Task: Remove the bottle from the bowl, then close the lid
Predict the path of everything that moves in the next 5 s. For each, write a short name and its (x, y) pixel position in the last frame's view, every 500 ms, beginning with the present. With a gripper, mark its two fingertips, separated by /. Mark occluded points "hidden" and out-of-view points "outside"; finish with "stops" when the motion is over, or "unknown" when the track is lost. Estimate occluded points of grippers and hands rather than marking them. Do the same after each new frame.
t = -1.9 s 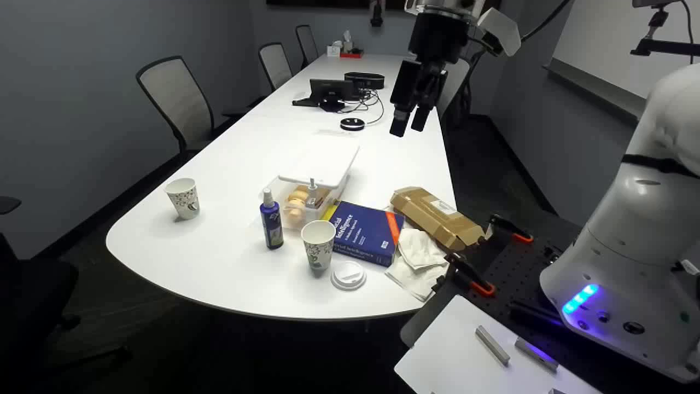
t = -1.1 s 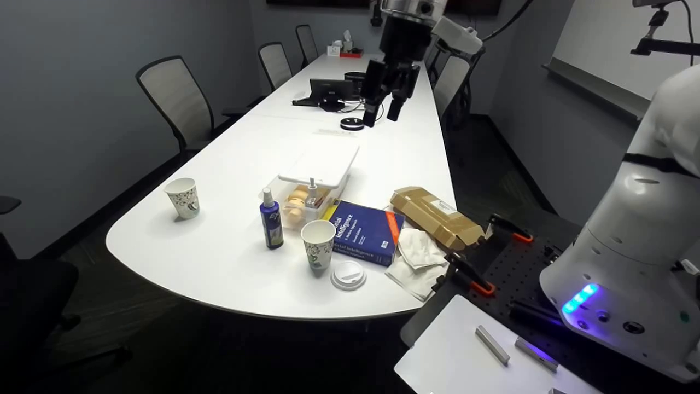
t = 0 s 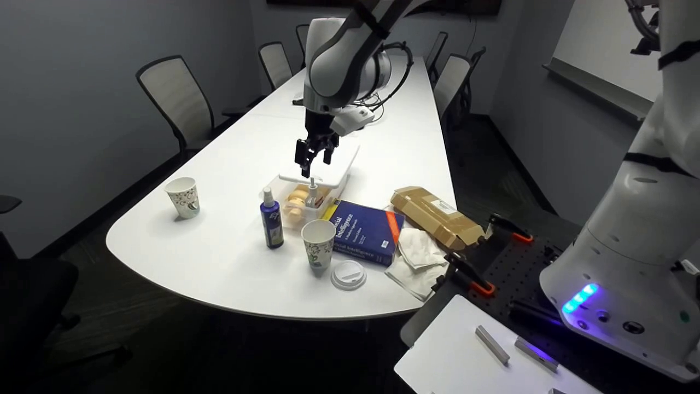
clear hand sanitizer bottle: (313, 205) (313, 205) (313, 205) (314, 202) (314, 201) (304, 189) (300, 155) (332, 139) (370, 156) (373, 162) (376, 168)
gripper: (326, 163)/(307, 176) (322, 173)/(304, 186) (314, 177)/(302, 187) (315, 182)/(312, 185) (314, 181)/(310, 184) (301, 163)/(296, 165) (295, 125)/(290, 126) (339, 110)/(333, 110) (376, 133)/(371, 133) (388, 147)/(383, 147) (389, 152)/(384, 152)

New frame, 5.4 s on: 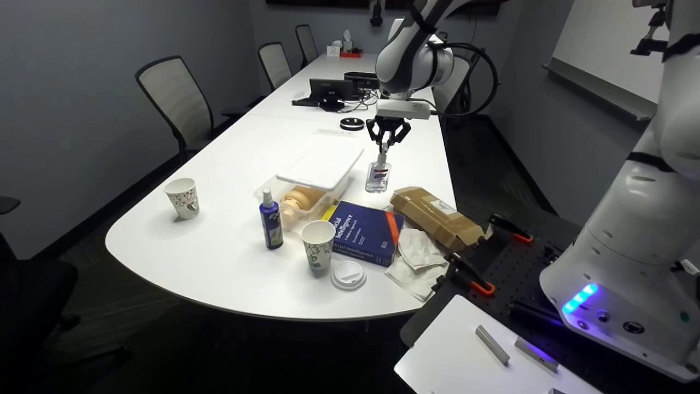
clear hand sanitizer bottle: (378, 173) (377, 179) (376, 186) stops
gripper: (386, 151)/(381, 151) (385, 157)/(380, 157) (384, 163)/(378, 162) (385, 157)/(367, 155) (365, 137)/(337, 137) (330, 161)/(303, 167) (322, 171)/(303, 183) (316, 173)/(303, 185) (315, 179)/(302, 190) (312, 183)/(299, 193) (305, 188)/(290, 196)

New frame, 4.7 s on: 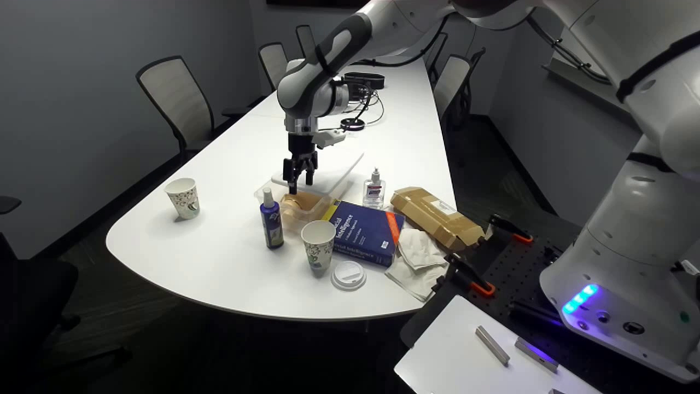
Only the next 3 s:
white rectangular container lid: (318, 170) (314, 174) (309, 179) (307, 181) stops
gripper: (309, 185)/(294, 194) (302, 192)/(286, 200) (297, 202)/(280, 209) (293, 205)/(276, 211) (289, 197)/(271, 203) (280, 167)/(260, 170) (299, 132)/(273, 135)

